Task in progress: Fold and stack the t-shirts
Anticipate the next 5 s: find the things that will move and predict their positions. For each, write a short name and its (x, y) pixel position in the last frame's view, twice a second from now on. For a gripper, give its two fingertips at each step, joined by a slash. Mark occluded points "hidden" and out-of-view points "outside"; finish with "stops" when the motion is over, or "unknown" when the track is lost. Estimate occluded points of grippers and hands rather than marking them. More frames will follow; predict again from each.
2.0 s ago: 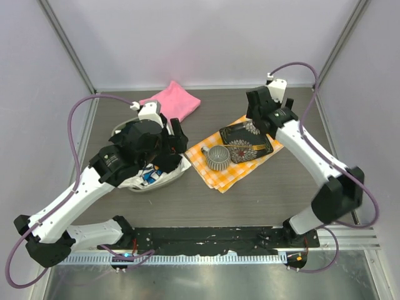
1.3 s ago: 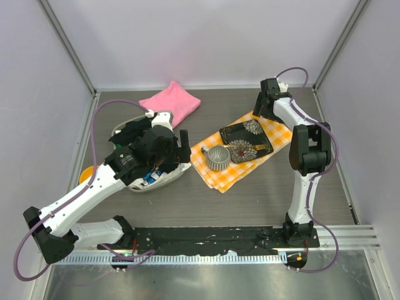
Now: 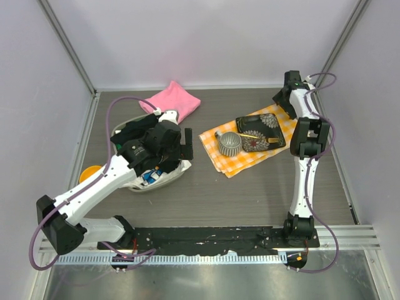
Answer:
orange checkered cloth: (251, 138) (262, 136) stops
black floral square plate: (261, 133) (269, 131) stops
grey striped mug: (229, 144) (236, 138) (236, 137) (236, 137) (235, 139) (233, 135) (251, 119) (271, 115) (272, 121) stops
robot's left gripper: (170, 150)/(193, 150) (167, 151)/(190, 151) (165, 154)/(188, 154) (166, 156)/(188, 154) (164, 157)/(185, 155) stops
robot's right gripper: (279, 106)/(291, 118) (291, 103)/(304, 116) (254, 97)/(273, 105) (237, 132)/(256, 136) (239, 141)/(248, 143) (243, 141)/(244, 141) (269, 103)/(270, 103) (280, 122)/(281, 122) (276, 119)/(288, 123) (240, 109)/(260, 113) (239, 152)/(258, 155)

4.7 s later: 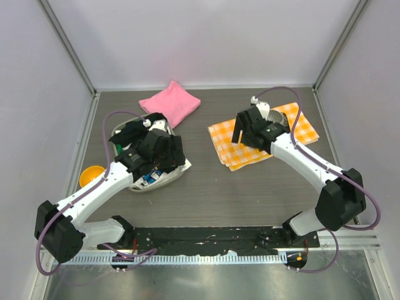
orange checkered cloth: (262, 136) (262, 136) (266, 131) (276, 121) (284, 112) stops
black floral square plate: (269, 131) (270, 130) (273, 127) (281, 118) (288, 108) stops
grey striped mug: (274, 121) (273, 121) (277, 118) (287, 109) (294, 100) stops
black t-shirt: (150, 142) (150, 142) (150, 142) (150, 142) (150, 142) (150, 142) (150, 142) (150, 142) (151, 141) (185, 112) (256, 181)
robot's left gripper: (164, 160)/(185, 157) (164, 160)/(185, 157) (163, 161)/(183, 157) (163, 162)/(183, 158) (163, 159)/(183, 154) (158, 126)/(179, 119) (116, 141)/(137, 130) (106, 154)/(121, 137) (109, 156)/(123, 138) (115, 154)/(128, 137) (144, 157)/(161, 146)
robot's right gripper: (237, 139)/(257, 142) (238, 152)/(256, 155) (239, 148)/(256, 153) (251, 130)/(267, 136) (257, 118)/(273, 123) (253, 113)/(270, 117) (173, 145)/(193, 137) (152, 152)/(169, 144) (159, 142)/(159, 142) (226, 90)/(227, 90) (232, 149)/(257, 143)

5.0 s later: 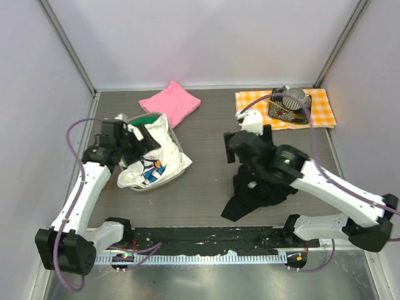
black t-shirt: (259, 184) (259, 184) (259, 184) (259, 184) (259, 184) (259, 184) (259, 184) (259, 184) (259, 184) (259, 184) (240, 176)
grey laundry basket: (149, 153) (148, 152) (143, 145) (132, 133) (122, 121) (118, 117) (118, 117) (118, 116) (109, 115) (102, 115) (102, 116)
white printed t-shirt: (152, 156) (151, 154) (145, 147) (133, 134) (121, 123) (116, 118) (115, 117) (115, 116) (107, 116) (99, 116) (99, 116)
green t-shirt: (138, 136) (137, 135) (132, 129) (124, 116) (118, 104) (115, 99) (113, 99) (111, 99) (107, 98) (104, 97) (104, 97)
robot's left gripper: (143, 156)/(160, 145) (169, 177)/(189, 173) (169, 189)/(189, 184) (144, 172)/(160, 160) (120, 144)/(136, 131) (108, 142)/(124, 130) (146, 130)/(165, 120) (163, 130)/(179, 121) (141, 133)/(156, 122) (132, 135)/(146, 122) (144, 137)/(160, 124)
robot's right gripper: (232, 148)/(258, 143) (229, 156)/(253, 150) (228, 160)/(252, 155) (229, 163)/(253, 158) (230, 166)/(253, 160) (229, 167)/(252, 161) (225, 168)/(247, 162) (224, 168)/(247, 163) (225, 170)/(247, 165) (232, 185)/(254, 178) (239, 192)/(241, 191)

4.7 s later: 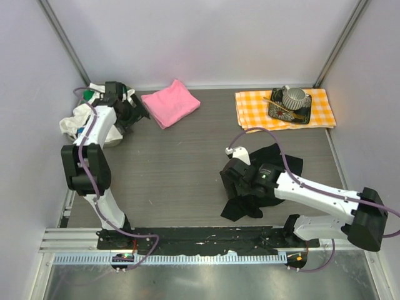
black t-shirt: (259, 184) (229, 171) (199, 158) (196, 161) (202, 169) (208, 177) (208, 179) (205, 178) stops
robot's left gripper: (135, 130)/(151, 117) (142, 143)/(158, 130) (142, 152)/(159, 140) (147, 152)/(164, 142) (157, 163)/(175, 155) (159, 153)/(174, 147) (158, 153)/(166, 149) (160, 150)/(160, 150) (155, 150)/(155, 150) stops
robot's right gripper: (231, 191)/(251, 183) (239, 191)/(239, 191) (204, 125)/(205, 125) (246, 160)/(273, 158) (224, 149)/(247, 146) (232, 166)/(250, 164) (224, 163)/(242, 161) (222, 168)/(239, 165) (225, 174)/(241, 171) (205, 174)/(221, 168) (190, 167)/(204, 161)

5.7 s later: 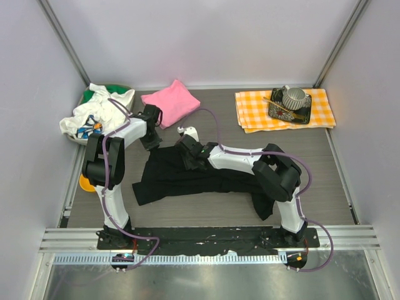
black t-shirt: (203, 178) (203, 178) (193, 162) (204, 149) (208, 177) (201, 199) (205, 192) (201, 168) (195, 151) stops
robot's left gripper: (155, 150)/(155, 150) (155, 150)/(155, 150) (148, 122)/(148, 122) (119, 108)/(119, 108) (74, 131)/(74, 131) (136, 106)/(136, 106) (152, 135)/(152, 135) (140, 118)/(140, 118) (126, 103)/(138, 90) (135, 110)/(151, 96) (143, 149)/(159, 136)
robot's right gripper: (189, 164)/(196, 161) (198, 162)/(198, 162) (211, 125)/(211, 125) (261, 108)/(261, 108) (346, 102)/(346, 102) (262, 90)/(262, 90) (260, 103)/(260, 103) (253, 87)/(253, 87) (239, 61)/(254, 65) (241, 96)/(262, 100) (242, 153)/(261, 158)

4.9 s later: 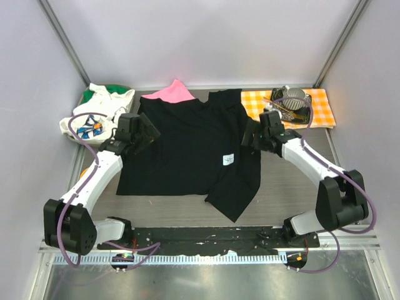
robot's left gripper: (142, 145)/(158, 132) (143, 155)/(159, 142) (142, 155)/(158, 143) (136, 166)/(154, 153) (131, 192)/(146, 179) (123, 198)/(134, 184) (123, 194)/(129, 185) (128, 185)/(128, 185) (132, 183)/(132, 183) stops
robot's right gripper: (243, 142)/(263, 147) (236, 154)/(253, 160) (247, 159)/(266, 166) (247, 153)/(267, 159) (230, 175)/(250, 176) (231, 179)/(250, 179) (230, 179)/(249, 179) (230, 184)/(248, 184) (235, 215)/(252, 214) (233, 217)/(248, 218) (233, 218)/(235, 219)

